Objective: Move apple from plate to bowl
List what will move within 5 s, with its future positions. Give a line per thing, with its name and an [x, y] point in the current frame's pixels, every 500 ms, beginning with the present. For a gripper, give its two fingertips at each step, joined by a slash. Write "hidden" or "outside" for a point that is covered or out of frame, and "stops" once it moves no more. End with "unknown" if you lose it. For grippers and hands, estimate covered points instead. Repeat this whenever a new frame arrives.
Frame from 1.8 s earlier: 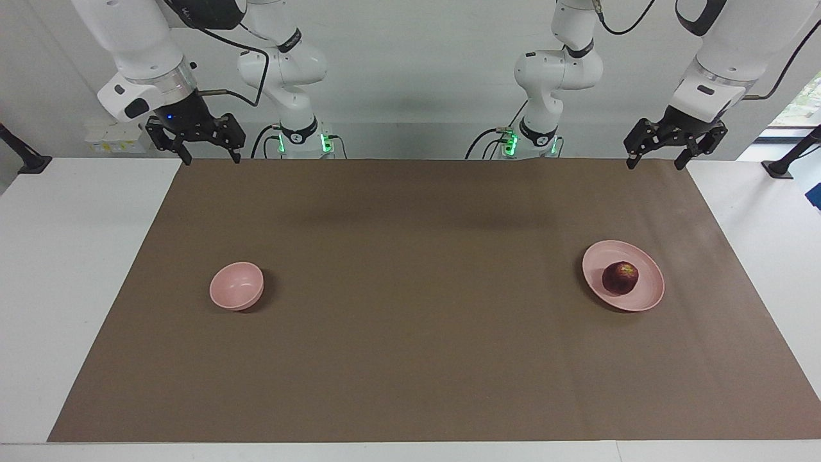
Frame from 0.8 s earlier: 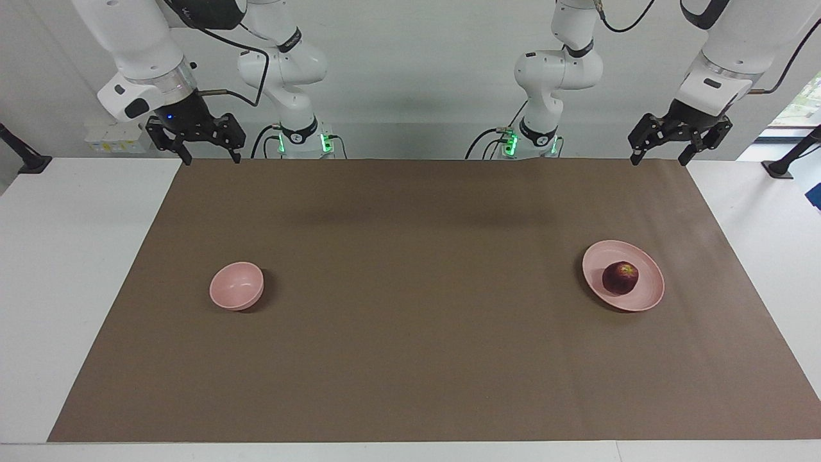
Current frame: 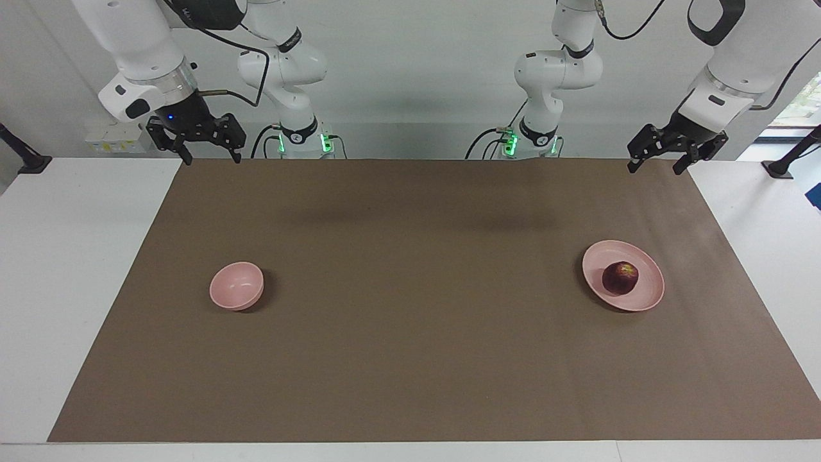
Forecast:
red apple: [621, 277] [621, 277] [621, 277] [621, 277] [622, 277] [629, 272] [624, 265] [577, 256] [544, 240] [524, 217] [466, 194]
robot's left gripper: [633, 169]/[675, 170] [630, 212]/[670, 213] [621, 249]/[661, 253] [611, 276]/[649, 282] [605, 286]/[639, 291] [610, 287]/[639, 291] [623, 272]/[652, 274] [562, 269]/[590, 266] [526, 253]/[553, 251] [517, 230]/[541, 227] [453, 205]/[473, 197]
robot's right gripper: [191, 161]/[236, 160] [191, 161]/[236, 159] [191, 161]/[237, 159] [191, 161]/[237, 159] [191, 161]/[237, 159] [192, 160]/[237, 158] [192, 159]/[238, 158] [197, 157]/[243, 151] [232, 186]/[272, 171] [269, 223]/[300, 200] [327, 230]/[350, 202]

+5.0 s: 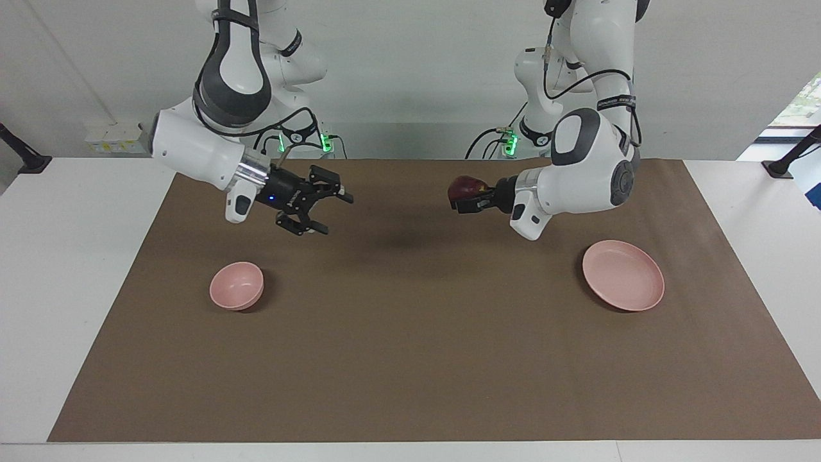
red apple: [467, 194] [411, 180] [387, 171] [377, 168] [373, 168] [369, 169] [333, 184] [275, 216] [241, 251] [231, 276] [231, 282]
robot's left gripper: [454, 206]/[473, 198] [397, 195]/[410, 179] [372, 186]/[381, 167] [369, 186]/[376, 166] [359, 183]/[366, 162] [358, 183]/[364, 163] [369, 196]/[377, 170] [418, 222]/[429, 201] [459, 235]/[483, 224] [497, 245]/[531, 242] [551, 249]/[592, 251]
robot's right gripper: [327, 230]/[350, 202] [380, 206]/[392, 178] [366, 187]/[369, 159] [367, 184]/[371, 156] [371, 180]/[374, 154] [371, 180]/[374, 157] [341, 192]/[349, 173] [256, 225]/[275, 211] [218, 260]/[246, 249] [218, 282]/[250, 274] [215, 287]/[246, 279]

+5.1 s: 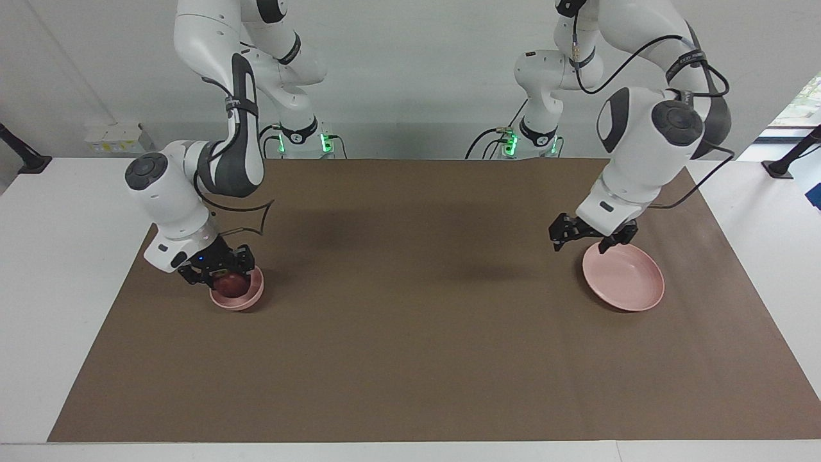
robot's left gripper: [562, 247]/[604, 250] [601, 215]/[645, 216] [609, 191]/[653, 192] [620, 192]/[663, 192] [616, 192]/[659, 192] [615, 183]/[659, 184] [627, 182]/[670, 182] stops
robot's right gripper: [216, 287]/[247, 279] [220, 291]/[250, 284] [211, 290]/[250, 282] [206, 265]/[246, 260] [193, 216]/[236, 212] [165, 165]/[213, 161] [164, 151]/[211, 151] [165, 151]/[212, 150] stops

